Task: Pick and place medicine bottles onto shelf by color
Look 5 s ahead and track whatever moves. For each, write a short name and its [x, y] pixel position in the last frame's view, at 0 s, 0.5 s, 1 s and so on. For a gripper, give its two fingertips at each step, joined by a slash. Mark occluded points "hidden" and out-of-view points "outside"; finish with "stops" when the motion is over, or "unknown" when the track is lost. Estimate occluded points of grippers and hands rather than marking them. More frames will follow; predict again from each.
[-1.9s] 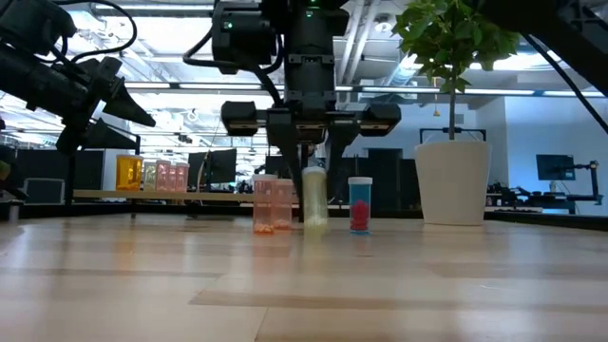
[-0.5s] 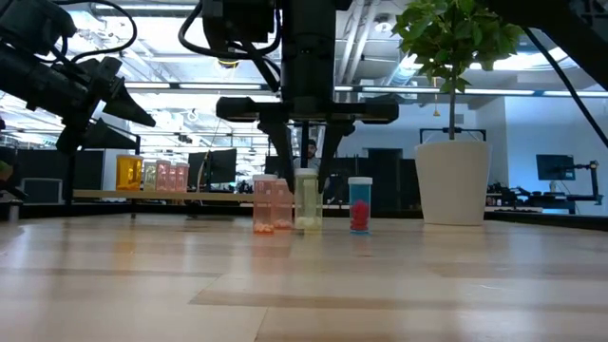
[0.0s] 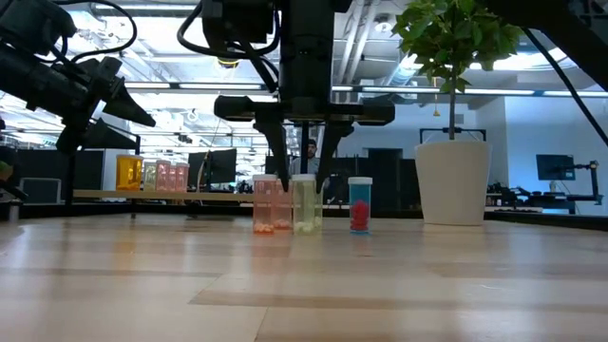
robot's right gripper: [291, 186]/[323, 188] [290, 178]/[335, 179] [310, 124]/[359, 125] [456, 89]/[518, 80] outside outside outside outside outside [508, 175]/[548, 177] [418, 178]/[449, 179]

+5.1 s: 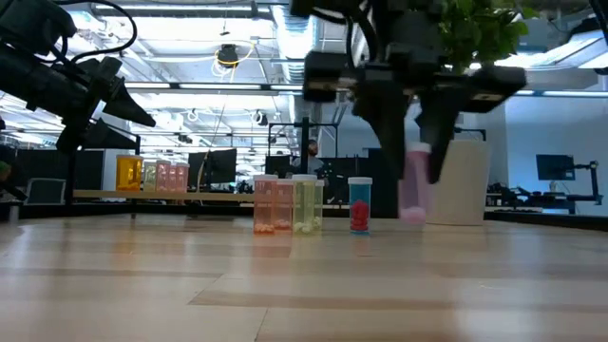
pink pill bottle: [415, 183] [380, 198] [364, 205] stops
robot's right gripper: [402, 176]/[432, 178] [362, 189]/[390, 193] [346, 199]/[374, 203] [339, 193]/[383, 200] [381, 117]/[442, 124] [473, 73]/[562, 71] outside outside outside outside outside

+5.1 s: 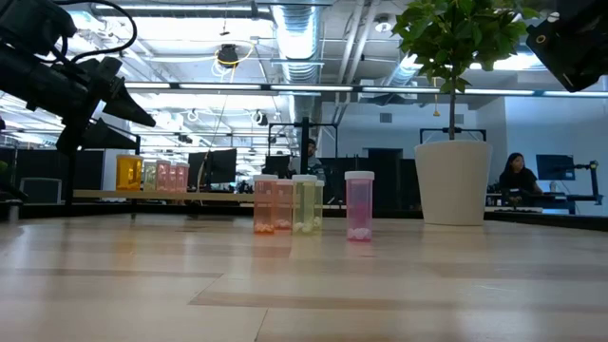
blue bottle with red pills: hidden hidden hidden [436, 190] [404, 196] [394, 203] stops
robot's right gripper: outside outside outside [412, 186]/[437, 190] [386, 191]/[412, 195] [376, 195]/[403, 199] [372, 192]/[416, 199] [389, 153]/[434, 157] [480, 97]/[529, 99] outside outside

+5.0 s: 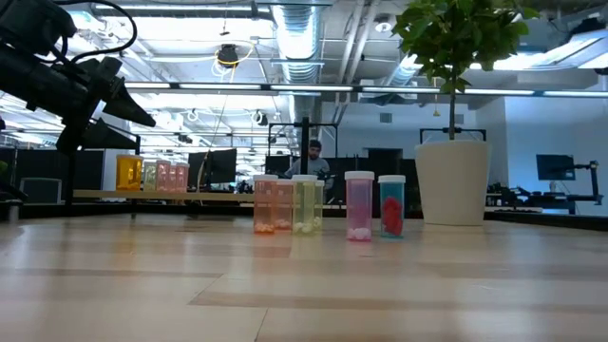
blue bottle with red pills: hidden hidden hidden hidden hidden [521, 152] [414, 165] [376, 187] [354, 200] [356, 199] [360, 204]
robot's right gripper: outside outside outside outside outside [533, 168]/[571, 173] [382, 160]/[415, 165] [362, 175]/[397, 177] [323, 177]/[359, 183] [332, 194]/[367, 198] [338, 195]/[377, 199]

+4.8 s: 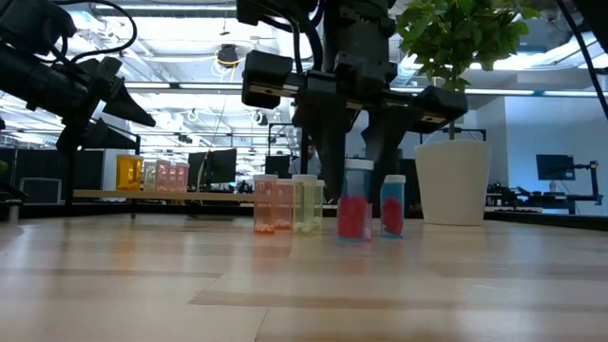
blue bottle with red pills: [354, 201] [368, 207] stops
yellow pill bottle: hidden hidden hidden hidden hidden hidden hidden hidden hidden [528, 203] [443, 188]
robot's right gripper: [335, 194]/[372, 199] [347, 197]/[391, 200] [339, 188]/[408, 193] [416, 103]/[482, 112] outside outside outside outside outside [507, 194]/[544, 198] [424, 179]/[455, 185]

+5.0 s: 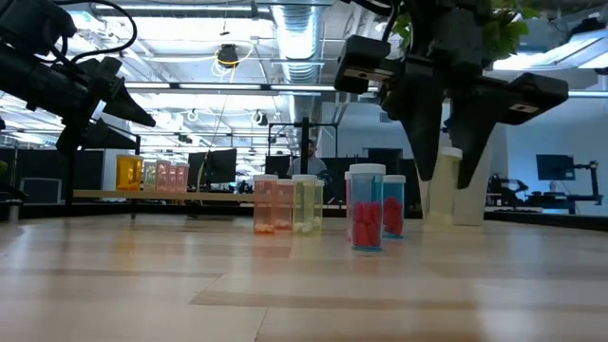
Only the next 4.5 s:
yellow pill bottle: [443, 188] [435, 204] [422, 194] [415, 196] [406, 196] [409, 203] [421, 210] stops
robot's right gripper: [424, 179]/[455, 185] [414, 200]/[447, 201] [409, 182]/[449, 186] [395, 184]/[436, 190] [384, 182]/[427, 189] [393, 201]/[436, 207] [400, 220]/[443, 224] [386, 189]/[457, 196] [443, 100]/[505, 111] [499, 54]/[546, 86]

